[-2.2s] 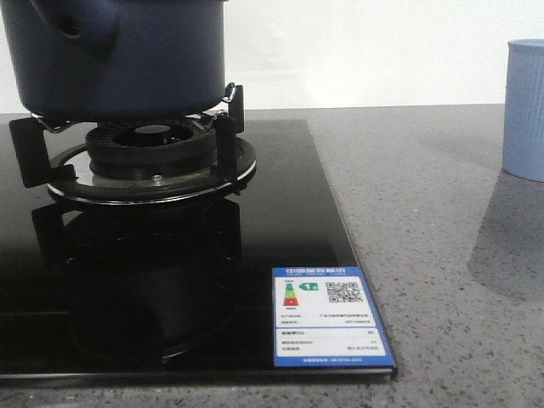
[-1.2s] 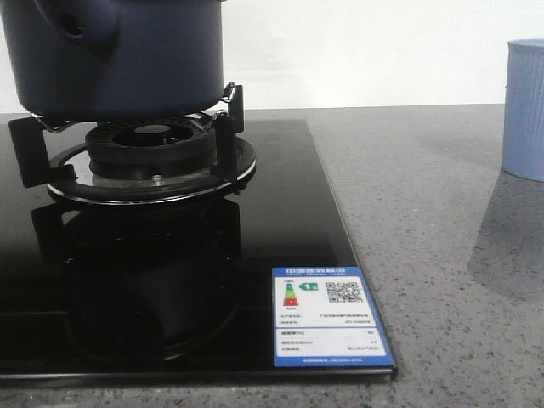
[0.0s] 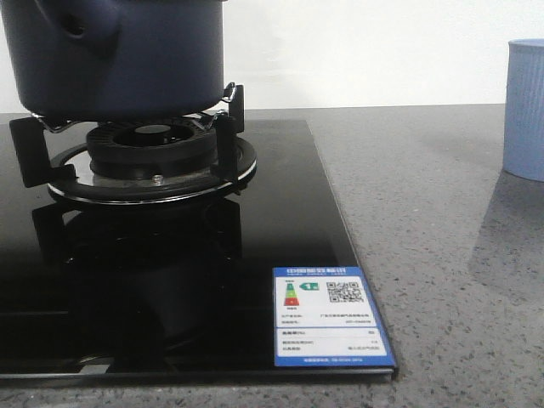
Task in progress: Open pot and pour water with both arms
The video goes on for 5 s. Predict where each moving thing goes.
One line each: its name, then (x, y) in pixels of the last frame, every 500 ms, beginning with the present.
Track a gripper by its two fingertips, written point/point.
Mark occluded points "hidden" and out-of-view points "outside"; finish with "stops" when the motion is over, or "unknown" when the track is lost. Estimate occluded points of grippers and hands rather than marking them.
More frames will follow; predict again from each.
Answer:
light blue ribbed cup: (530, 110) (530, 110) (530, 110) (530, 110) (530, 110) (531, 110) (531, 110) (521, 74) hidden hidden hidden
right gripper: outside outside outside (525, 123)/(542, 122) (502, 133)/(542, 131) (488, 131)/(542, 129) (492, 129)/(542, 127) (478, 97)/(542, 94) outside outside outside

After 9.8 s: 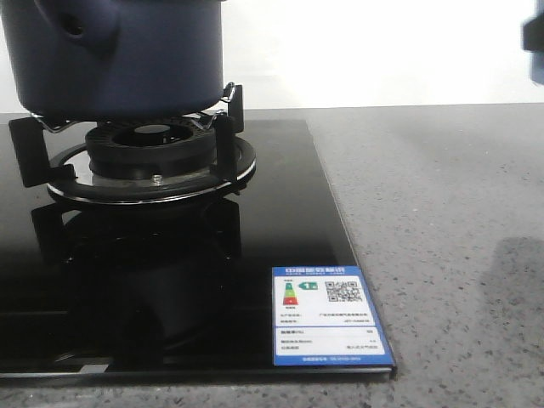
light blue ribbed cup: (541, 34) (542, 85) (540, 104) stops
right gripper: (524, 37)/(542, 36) (526, 110)/(542, 109) (519, 129)/(542, 127) (517, 132)/(542, 130) (520, 129)/(542, 127) outside outside outside outside outside outside

